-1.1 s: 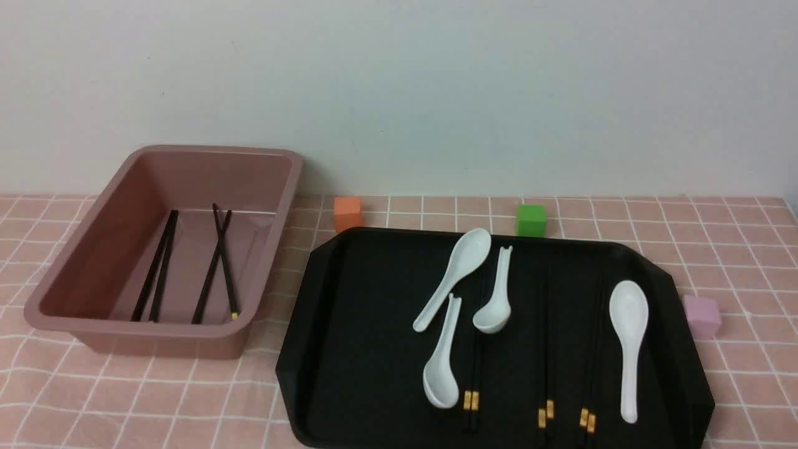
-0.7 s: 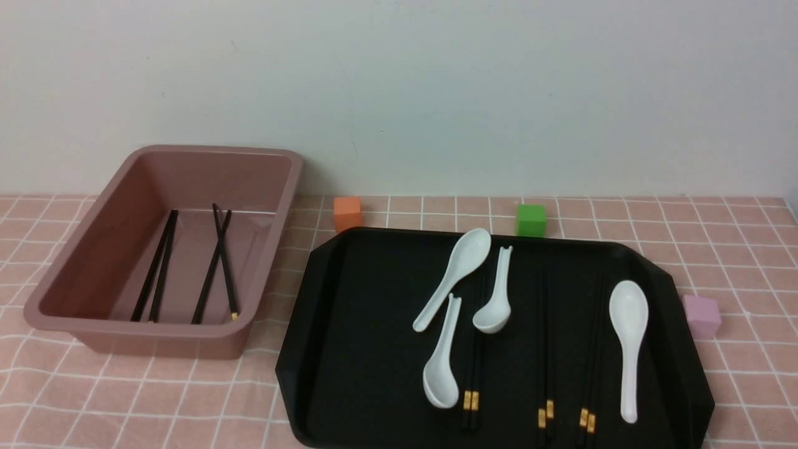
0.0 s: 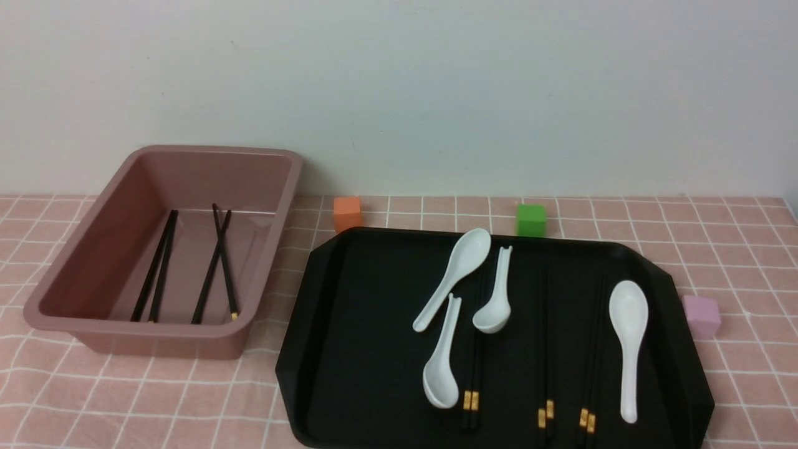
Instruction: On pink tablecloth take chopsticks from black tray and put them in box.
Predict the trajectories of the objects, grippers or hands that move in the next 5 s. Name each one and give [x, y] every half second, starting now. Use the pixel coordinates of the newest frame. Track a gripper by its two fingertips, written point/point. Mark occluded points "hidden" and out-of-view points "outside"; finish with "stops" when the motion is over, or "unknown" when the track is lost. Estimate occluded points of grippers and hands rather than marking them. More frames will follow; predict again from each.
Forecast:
black chopstick pair with gold bands: [594, 358] [594, 358] [594, 358] [594, 358] [588, 357] [581, 354] [513, 269] [418, 236] [303, 252] [188, 268] [181, 269]
robot's right gripper: outside outside [762, 422]/[793, 428] [579, 401]/[606, 400] [572, 386]/[598, 390] [580, 391]/[598, 393] [600, 339]/[617, 340] [244, 201]/[261, 198] [187, 227]/[229, 221] [207, 46]/[235, 43] [520, 185]/[520, 184]

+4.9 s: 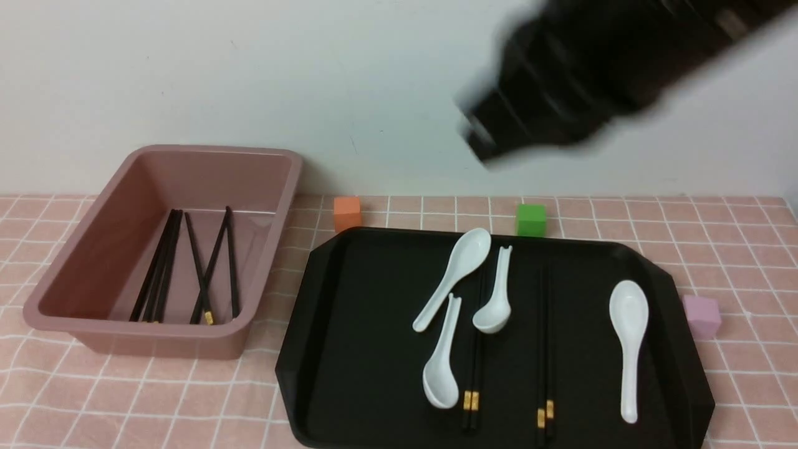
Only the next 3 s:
robot's right gripper: [469, 140]/[469, 140] [732, 318]/[732, 318] outside outside stops

